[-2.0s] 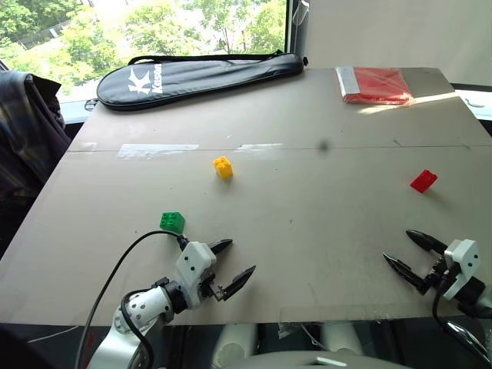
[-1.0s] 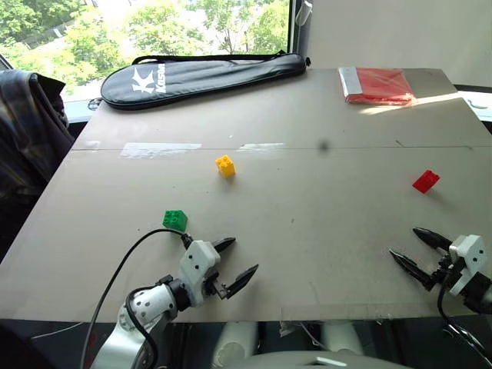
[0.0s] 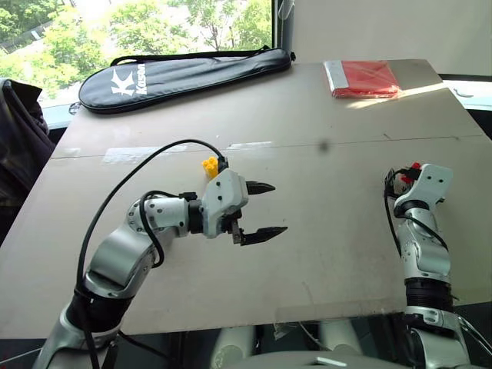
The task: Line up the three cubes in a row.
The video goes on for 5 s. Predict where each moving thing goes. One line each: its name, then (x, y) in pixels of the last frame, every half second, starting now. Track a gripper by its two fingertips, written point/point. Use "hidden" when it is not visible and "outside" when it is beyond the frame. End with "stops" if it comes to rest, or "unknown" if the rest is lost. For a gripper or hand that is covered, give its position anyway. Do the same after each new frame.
red cube: (412, 174) (411, 171) (360, 202) (348, 208) (337, 214) (337, 213) (337, 212) (338, 212) (341, 212) stops
green cube: hidden hidden hidden hidden (161, 223) (161, 223) (161, 223) (161, 223) (163, 221) (164, 220) (176, 220)
left gripper: (276, 188)/(288, 227) (278, 181)/(291, 222) (268, 203)/(278, 244) (266, 207)/(276, 249) (264, 211)/(274, 254) (251, 209)/(267, 246) (233, 205)/(257, 234) (199, 216)/(232, 234) (152, 230)/(194, 234) (148, 224)/(189, 223) (167, 219)/(187, 220)
right gripper: (422, 176)/(396, 171) (420, 173)/(403, 171) (364, 198)/(351, 209) (349, 199)/(344, 219) (333, 199)/(336, 230) (345, 199)/(346, 230) (358, 201)/(358, 233) (368, 204)/(369, 240) (370, 204)/(373, 245) (368, 204)/(372, 248) (368, 204)/(372, 249)

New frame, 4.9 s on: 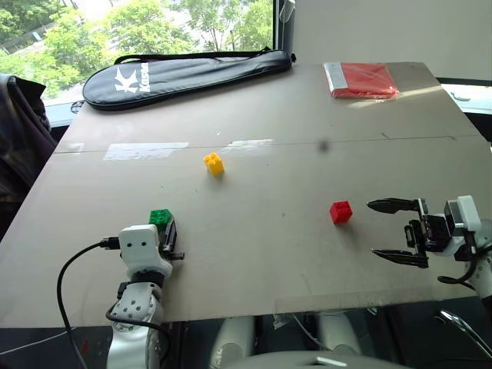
green cube: (161, 220) (236, 221) (303, 221) (311, 213) stops
yellow cube: (214, 164) (220, 163) (216, 164) (214, 164) (214, 164) (214, 164) (214, 164) (215, 164) (220, 166) (229, 179) (263, 206)
left gripper: (151, 219)/(173, 218) (231, 218)/(245, 228) (301, 213)/(308, 231) (309, 204)/(316, 221) (277, 191)/(293, 207) (246, 178)/(269, 193) (201, 167)/(231, 176) (204, 162)/(229, 171) (214, 165)/(232, 173) (227, 178)/(239, 187) (260, 201)/(268, 218)
right gripper: (367, 204)/(371, 250) (372, 204)/(374, 248) (381, 211)/(380, 251) (386, 213)/(383, 252) (387, 210)/(383, 248) (388, 207)/(382, 244) (388, 203)/(381, 239) (387, 200)/(379, 237) (385, 197)/(377, 234) stops

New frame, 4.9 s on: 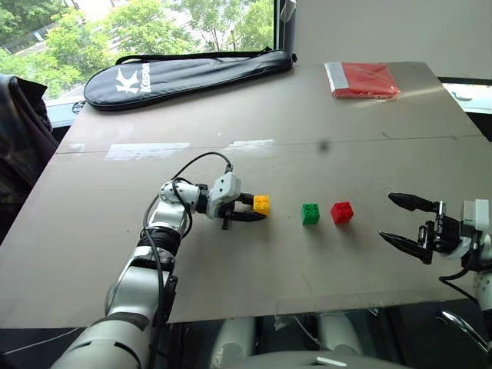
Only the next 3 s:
yellow cube: (261, 205) (269, 210) stops
left gripper: (258, 200)/(267, 217) (266, 204)/(274, 221) (267, 204)/(275, 221) (273, 203)/(276, 227) (276, 203)/(276, 233) (260, 202)/(265, 235) (241, 213)/(252, 244)
right gripper: (388, 195)/(378, 232) (391, 202)/(381, 238) (391, 201)/(381, 238) (392, 201)/(381, 236) (393, 200)/(381, 235) (391, 206)/(380, 241) (391, 216)/(381, 251)

